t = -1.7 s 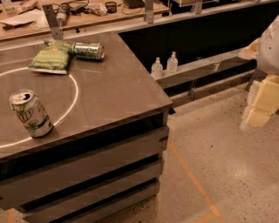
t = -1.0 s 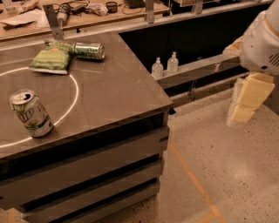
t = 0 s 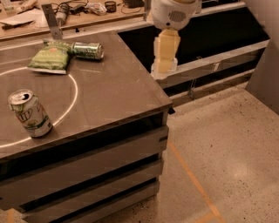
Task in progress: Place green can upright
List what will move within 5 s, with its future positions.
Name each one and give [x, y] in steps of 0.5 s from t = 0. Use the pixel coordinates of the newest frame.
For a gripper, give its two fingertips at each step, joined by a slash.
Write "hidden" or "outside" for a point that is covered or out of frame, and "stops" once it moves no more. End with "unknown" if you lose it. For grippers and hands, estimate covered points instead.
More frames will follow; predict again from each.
gripper with yellow fingers: [160, 78]/[148, 20] [134, 65]/[130, 15] [120, 61]/[119, 15] [112, 60]/[112, 16] [99, 58]/[99, 18] [90, 59]/[91, 21] [85, 61]/[86, 25] [82, 63]/[83, 29] [80, 67]/[81, 34] [78, 70]/[79, 37] [76, 73]/[78, 40]

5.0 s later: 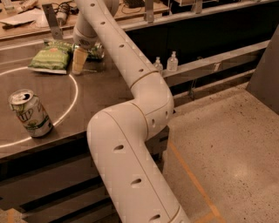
green soda can: [88, 51] [90, 54] [92, 56] [92, 49] [92, 42] [94, 35] [100, 32] [106, 32] [110, 36] [112, 40] [113, 42]
gripper with yellow fingers: [76, 73]/[78, 40] [76, 70]/[78, 46] [76, 68]/[78, 51] [74, 59]/[76, 42] [72, 51]/[74, 34] [71, 40]/[75, 24] [77, 30]/[82, 15] [83, 25]/[89, 11] [90, 26]/[96, 14] [93, 29]/[98, 19] [94, 32]/[99, 21]

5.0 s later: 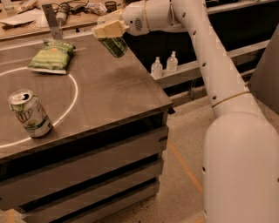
green soda can: [113, 42] [110, 53] [107, 64] [104, 56] [103, 55] [103, 59] [104, 62] [108, 69] [112, 77] stops
gripper with yellow fingers: [94, 32]/[99, 21] [92, 44]/[97, 33] [89, 56]/[95, 44] [88, 43]/[94, 33] [88, 39]/[94, 31] [90, 39]/[95, 33] [91, 40]/[96, 36] [96, 48]/[101, 45] [99, 57]/[105, 53] [101, 64]/[109, 57] [109, 68]/[119, 55]

